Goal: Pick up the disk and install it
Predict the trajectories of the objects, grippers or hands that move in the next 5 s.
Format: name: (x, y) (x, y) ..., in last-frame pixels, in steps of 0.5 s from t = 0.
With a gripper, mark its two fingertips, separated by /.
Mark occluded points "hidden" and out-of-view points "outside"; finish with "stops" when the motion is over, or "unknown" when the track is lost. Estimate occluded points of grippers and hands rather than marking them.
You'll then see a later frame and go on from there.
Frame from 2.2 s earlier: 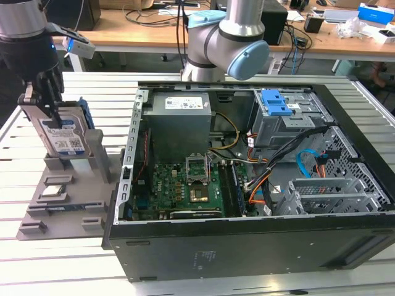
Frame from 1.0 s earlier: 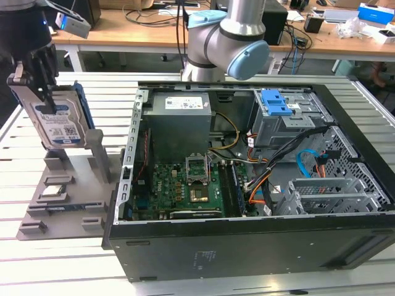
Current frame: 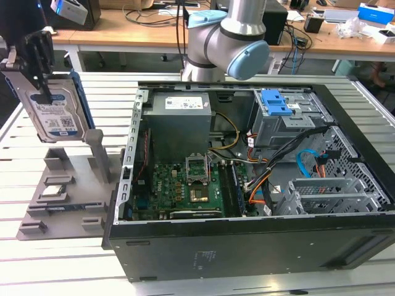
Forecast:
hard disk in blue caddy: (50, 109) (48, 103) (46, 99) (44, 93) (41, 86) (38, 77) (36, 72) (34, 67) (30, 57) (26, 48) (23, 40)
black two-finger gripper: (44, 104)/(46, 97) (41, 97)/(43, 91) (39, 92)/(41, 86) (36, 86)/(39, 80) (33, 78)/(35, 72) (29, 69)/(31, 63) (26, 64)/(29, 58) (23, 59)/(27, 52) (19, 48)/(22, 42) (14, 38)/(18, 32) (10, 29)/(14, 24)

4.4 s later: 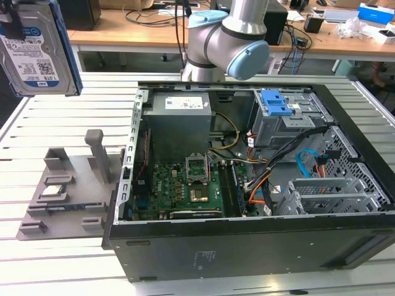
hard disk in blue caddy: (27, 49) (23, 41) (20, 34) (27, 32) (35, 32) (44, 32) (53, 31) (66, 32) (82, 32) (99, 33) (115, 33)
black two-finger gripper: (15, 39)/(19, 34) (11, 31)/(15, 26) (7, 22)/(11, 17) (13, 20)/(17, 15) (21, 20)/(25, 15) (30, 20)/(34, 15) (39, 19)/(42, 14) (53, 19)/(56, 14) (71, 20)/(74, 15) (89, 20)/(91, 15) (108, 21)/(109, 16)

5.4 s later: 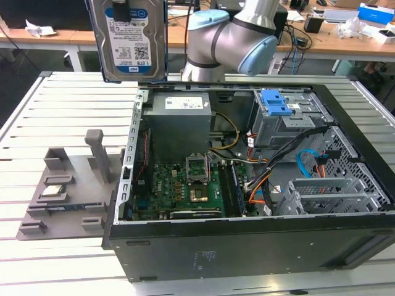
hard disk in blue caddy: (128, 33) (138, 34) (148, 34) (155, 36) (160, 37) (164, 38) (165, 41) (166, 43) (167, 45) (168, 47) (169, 50)
black two-finger gripper: (122, 21)/(123, 16) (132, 22)/(133, 17) (142, 22)/(143, 17) (149, 23)/(150, 18) (155, 25)/(156, 19) (159, 26)/(160, 21) (160, 29)/(161, 23) (161, 31)/(161, 25) (162, 33)/(162, 27) (163, 36)/(163, 29) (164, 38)/(164, 32)

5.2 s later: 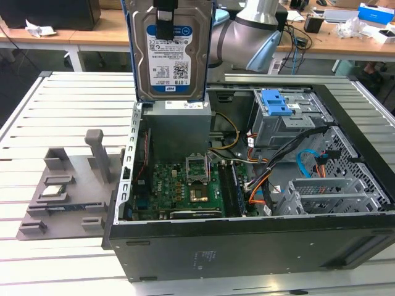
hard disk in blue caddy: (169, 51) (170, 54) (172, 58) (173, 62) (174, 66) (175, 70) (177, 74) (178, 80) (178, 86) (179, 93) (184, 106)
black two-finger gripper: (164, 39)/(165, 33) (165, 43)/(166, 36) (167, 46)/(167, 40) (168, 51)/(169, 44) (169, 55)/(170, 48) (170, 59)/(171, 52) (171, 64)/(172, 56) (172, 70)/(173, 62) (173, 77)/(173, 69) (173, 85)/(174, 76) (178, 100)/(179, 90)

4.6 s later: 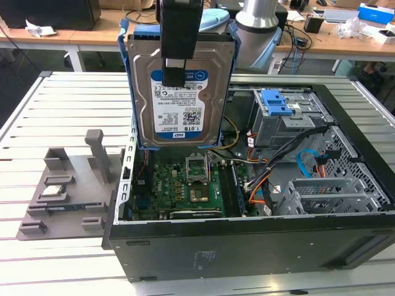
hard disk in blue caddy: (179, 94) (185, 109) (191, 124) (204, 133) (227, 132) (249, 132) (272, 132) (294, 132) (312, 132) (326, 135) (340, 139)
black two-finger gripper: (173, 86)/(174, 77) (180, 103)/(180, 93) (186, 120)/(186, 108) (199, 129)/(199, 118) (224, 129)/(223, 118) (249, 129)/(247, 118) (274, 129)/(271, 118) (298, 129)/(295, 118) (319, 129)/(315, 118) (335, 133)/(331, 121) (350, 137)/(346, 125)

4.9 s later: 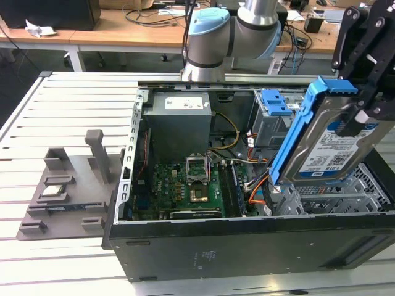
hard disk in blue caddy: (338, 138) (347, 142) (356, 146) (360, 147) (363, 147) (366, 149) (362, 152) (359, 156) (355, 160) (351, 165) (347, 172)
black two-finger gripper: (348, 136)/(344, 124) (358, 140)/(354, 128) (367, 144)/(362, 132) (371, 144)/(366, 132) (375, 145)/(370, 133) (377, 146)/(372, 134) (373, 149)/(368, 137) (369, 152)/(364, 140) (364, 156)/(359, 144) (360, 161)/(355, 150) (354, 168)/(350, 157)

